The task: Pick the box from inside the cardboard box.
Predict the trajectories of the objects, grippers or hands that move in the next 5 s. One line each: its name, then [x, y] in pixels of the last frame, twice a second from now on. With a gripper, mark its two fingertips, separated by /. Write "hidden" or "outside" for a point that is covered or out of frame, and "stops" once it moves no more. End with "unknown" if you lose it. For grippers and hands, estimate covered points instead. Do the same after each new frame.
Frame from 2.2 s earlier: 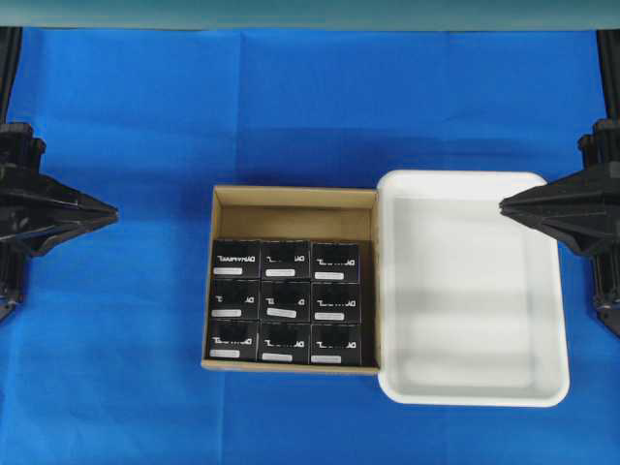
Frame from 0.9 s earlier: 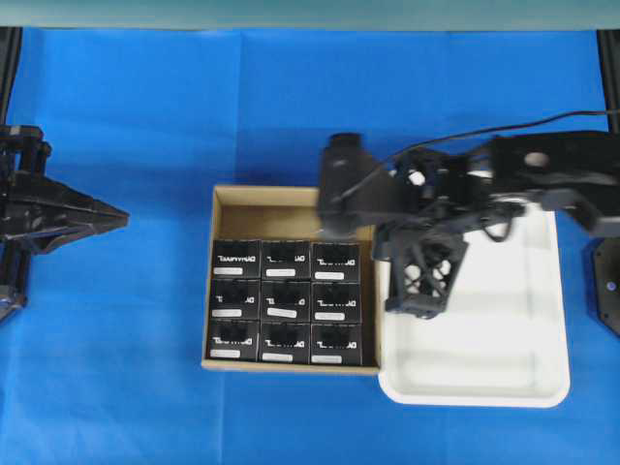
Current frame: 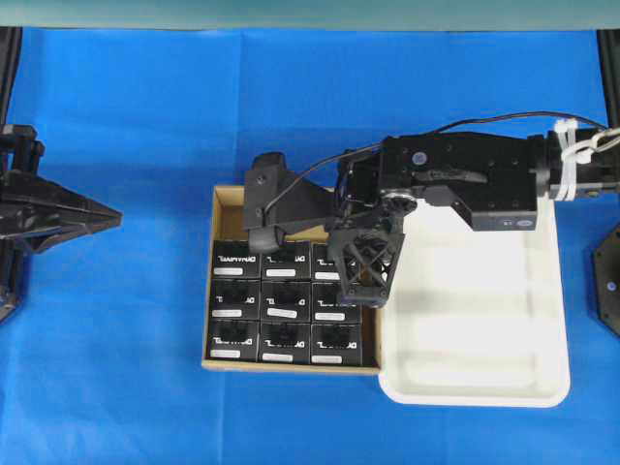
small black box with white label: [335, 263] [335, 263] [335, 263] [335, 263] [335, 263] [335, 254] [334, 243] [334, 244] [334, 242] [334, 237] [335, 243]
robot's right gripper: [341, 261]/[341, 253] [332, 289]/[329, 225] [332, 282]/[331, 220] [326, 291]/[326, 231] [328, 285]/[327, 226] [327, 275]/[327, 217] [328, 258]/[329, 200] [330, 267]/[330, 211] [333, 272]/[332, 216] [328, 273]/[325, 216] [332, 281]/[328, 225]

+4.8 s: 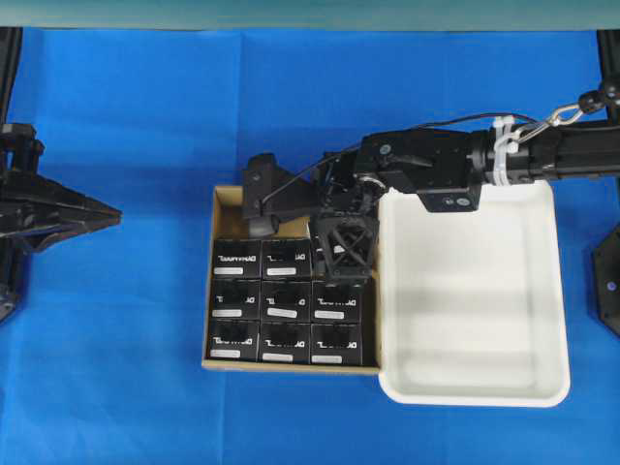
small black box with white label: [334, 240] [337, 247] [335, 234] [355, 167] [381, 181] [407, 196] [422, 207] [421, 210] [420, 214] stops
robot's right gripper: [323, 278]/[319, 221] [330, 280]/[326, 224] [326, 263]/[323, 227] [344, 195]/[342, 155] [412, 205]/[409, 165] [425, 225]/[424, 188] [414, 234]/[412, 198] [413, 237]/[412, 201] [411, 248]/[409, 192] [405, 220]/[408, 159] [421, 192]/[427, 123]

